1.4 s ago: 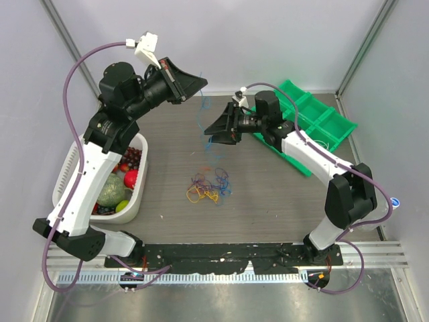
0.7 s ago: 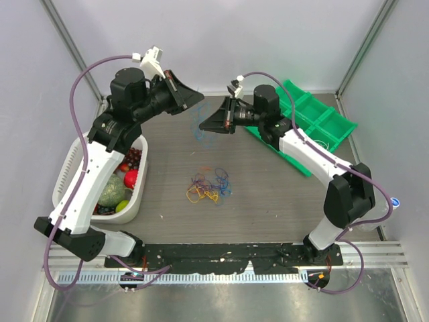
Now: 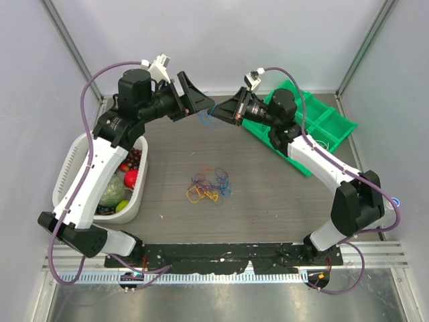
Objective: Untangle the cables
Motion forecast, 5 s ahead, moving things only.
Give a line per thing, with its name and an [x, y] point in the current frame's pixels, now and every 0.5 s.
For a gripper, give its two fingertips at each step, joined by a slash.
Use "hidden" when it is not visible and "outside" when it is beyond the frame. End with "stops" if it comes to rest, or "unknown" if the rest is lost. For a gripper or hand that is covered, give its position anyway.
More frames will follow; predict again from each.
blue cable: [209, 117] [238, 105] [266, 92] [288, 86] [287, 97] stops
orange cable: [203, 176] [203, 176] [203, 176] [203, 176] [203, 176] [203, 176] [203, 176] [203, 176] [202, 175] [200, 152] [184, 115]
yellow cable: [202, 194] [202, 194] [202, 194] [202, 194] [202, 194] [202, 194] [202, 194] [202, 194] [202, 194] [205, 168] [197, 176]
purple cable: [204, 184] [204, 184] [204, 184] [204, 184] [204, 184] [204, 184] [204, 184] [204, 184] [204, 184] [204, 170] [204, 184]
robot's left gripper: [198, 109]/[213, 101] [184, 113]/[204, 106] [179, 125]/[200, 121] [180, 130]/[201, 127] [181, 130]/[202, 128] [184, 133]/[205, 131] [195, 159]/[207, 156] [193, 173]/[204, 170] [199, 172]/[203, 171] [198, 152]/[198, 152] [177, 94]/[177, 94]
robot's right gripper: [209, 111]/[209, 111] [228, 95]/[228, 95] [279, 74]/[279, 74] [287, 86]/[287, 86] [287, 94]/[288, 95] [287, 93]/[291, 99] [227, 148]/[235, 149] [221, 176]/[228, 176] [216, 179]/[223, 179] [215, 183]/[222, 184] [216, 184]/[221, 184]

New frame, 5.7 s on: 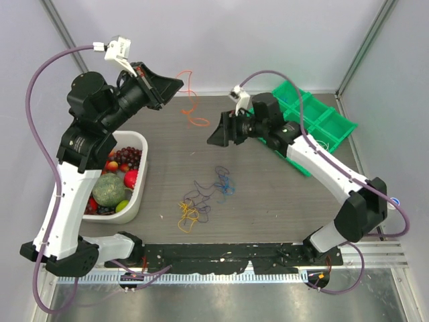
orange cable: [192, 103] [203, 117] [211, 127] [206, 127] [273, 97] [304, 104] hidden hidden [309, 111] stops
robot's left gripper: [181, 81]/[181, 81] [196, 102]/[196, 101] [202, 109]/[202, 109] [196, 111]/[205, 108] [178, 124]/[196, 120] [171, 143]/[190, 141] [180, 154]/[197, 152] [187, 178]/[198, 176] [175, 195]/[189, 194] [178, 199]/[186, 198] [177, 203]/[185, 202]
robot's right gripper: [209, 141]/[220, 138] [211, 114]/[220, 112] [205, 118]/[211, 115] [207, 117]/[207, 117] [279, 84]/[279, 84] [322, 100]/[322, 100] [313, 107]/[318, 110] [287, 121]/[297, 126] [205, 183]/[213, 180] [201, 194]/[208, 190] [203, 201]/[210, 196]

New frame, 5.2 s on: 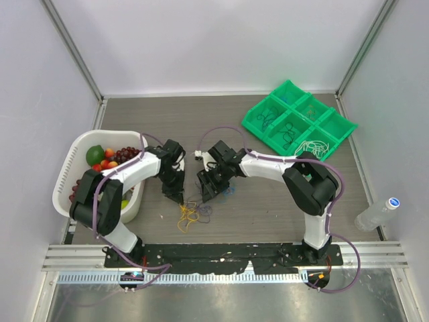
yellow cable: [188, 217] [173, 169] [174, 149] [181, 141] [183, 134] [179, 121] [165, 89] [168, 118] [189, 103] [190, 120] [195, 118]
purple cable: [200, 207] [195, 177] [215, 202] [215, 198] stops
purple cable: [220, 179] [216, 176] [212, 172] [219, 171] [220, 172] stops
blue cable: [227, 189] [229, 182] [233, 177] stops
robot's left gripper: [182, 203]/[182, 203] [164, 159]/[164, 159] [155, 125]/[156, 125] [167, 116]/[167, 116] [172, 105]/[172, 105] [156, 69]/[156, 69] [129, 37]/[129, 37] [152, 51]/[153, 51] [168, 63]/[168, 63] [178, 65]/[178, 65] [177, 65]/[178, 65]
robot's right gripper: [204, 201]/[212, 196] [221, 185]/[227, 183] [223, 183]/[234, 179] [195, 138]/[205, 128] [184, 134]/[185, 132] [199, 168]/[199, 168] [206, 176]/[207, 176] [201, 141]/[210, 134] [196, 133]/[204, 125] [199, 120]/[207, 114] [203, 123]/[215, 117]

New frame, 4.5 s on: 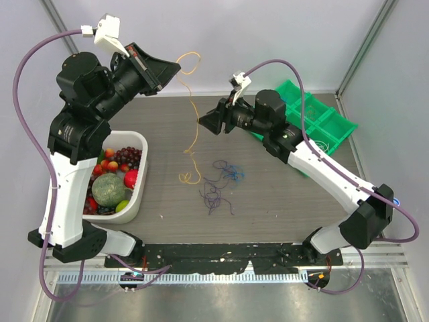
yellow cable: [190, 121] [195, 117] [197, 115] [199, 112] [209, 121] [231, 110] [298, 93] [317, 109] [332, 116] [336, 126] [332, 124]
robot's left gripper: [178, 65]/[178, 65] [177, 65]/[178, 65] [178, 65]/[179, 65] [170, 70]/[170, 70] [189, 132]/[189, 132] [190, 137]/[204, 131] [175, 153]/[194, 151] [177, 163]/[194, 163] [176, 162]/[194, 162] [177, 160]/[195, 161] [183, 167]/[195, 167]
robot's right gripper: [198, 120]/[206, 114] [204, 123]/[217, 117] [200, 124]/[211, 117] [195, 124]/[196, 123] [220, 86]/[220, 86] [246, 73]/[246, 73] [309, 61]/[309, 61] [356, 79]/[356, 79] [360, 93]/[361, 94] [358, 103]/[358, 103] [342, 118]/[342, 118]

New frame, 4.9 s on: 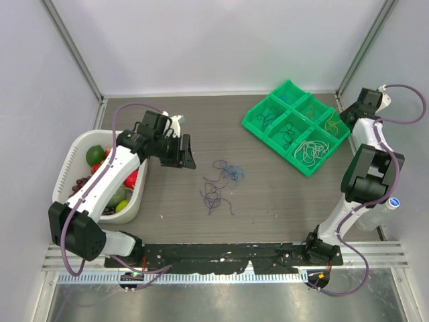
purple cable: [214, 197] [214, 197] [214, 197] [214, 197] [214, 198] [211, 156] [190, 115] [200, 109] [193, 109] [206, 113] [200, 112]
purple cable: [222, 172] [222, 172] [222, 172] [222, 172] [221, 172] [215, 170] [205, 177] stops
blue cable: [234, 174] [234, 174] [234, 174] [234, 174] [234, 175] [218, 169] [215, 177] stops
robot's left gripper: [182, 166]/[195, 166] [184, 172]/[197, 171] [191, 177]/[202, 175] [202, 184]/[208, 183] [206, 179]/[206, 179] [201, 122]/[202, 122] [174, 70]/[174, 70] [189, 60]/[189, 60] [190, 59]/[191, 59] stops
robot's right gripper: [344, 117]/[344, 118] [339, 124]/[340, 126] [329, 117]/[341, 125] [241, 162]/[253, 163] [220, 176]/[230, 176] [226, 182]/[229, 182] [230, 175]/[241, 174] [208, 122]/[217, 114] [199, 110]/[209, 105] [206, 111]/[214, 104] [205, 110]/[211, 102]

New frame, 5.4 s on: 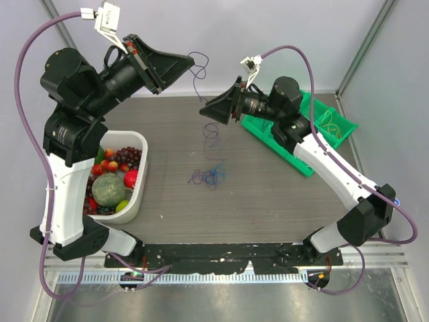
purple cable: [206, 107] [206, 119] [237, 100] [260, 95] [264, 82] [267, 96] [271, 113] [269, 114] [265, 115] stops
robot's left gripper: [192, 59]/[193, 59] [187, 75]/[188, 75] [179, 133]/[198, 129] [172, 143]/[190, 140] [172, 145]/[190, 142] [174, 146]/[192, 143] [177, 146]/[195, 144] [179, 147]/[196, 144] [180, 147]/[196, 145] [182, 152]/[198, 149] [187, 165]/[199, 164]
robot's right gripper: [200, 111]/[205, 104] [209, 105]/[209, 105] [250, 75]/[250, 75] [263, 82]/[263, 82] [269, 65]/[269, 65] [272, 84]/[272, 84] [292, 94]/[292, 94] [279, 100]/[279, 100] [269, 106]/[270, 106] [273, 105]/[286, 107] [236, 126]/[250, 126]

